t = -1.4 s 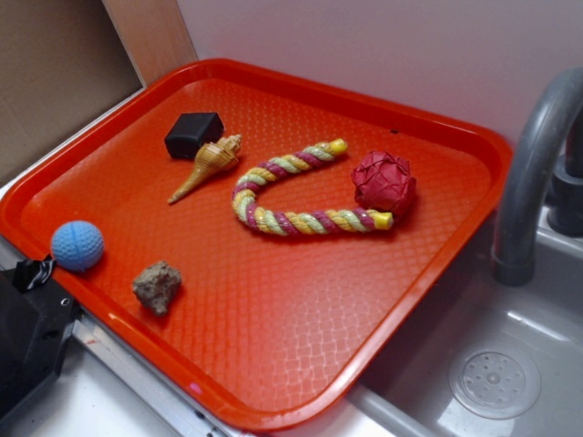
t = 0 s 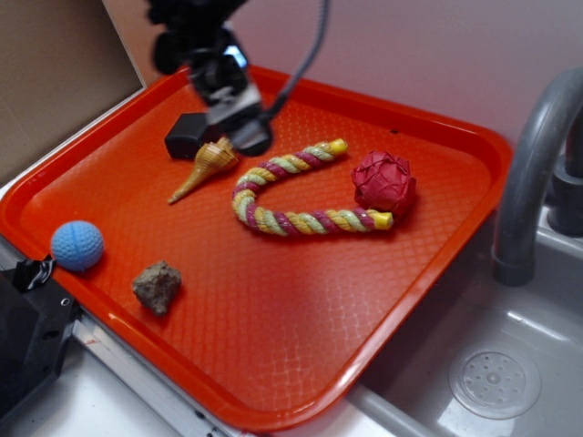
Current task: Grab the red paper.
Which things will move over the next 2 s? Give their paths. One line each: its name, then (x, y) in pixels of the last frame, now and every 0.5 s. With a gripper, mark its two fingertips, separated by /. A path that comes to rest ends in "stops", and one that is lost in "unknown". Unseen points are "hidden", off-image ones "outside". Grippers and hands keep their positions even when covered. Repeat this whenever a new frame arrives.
crumpled red paper ball: (383, 183) (383, 183) (386, 182) (396, 174) (403, 173)
robot's right gripper: (285, 76)/(310, 125) (366, 113)/(393, 163) (388, 156)/(412, 207) (411, 173)/(434, 222) (419, 180)/(436, 218)

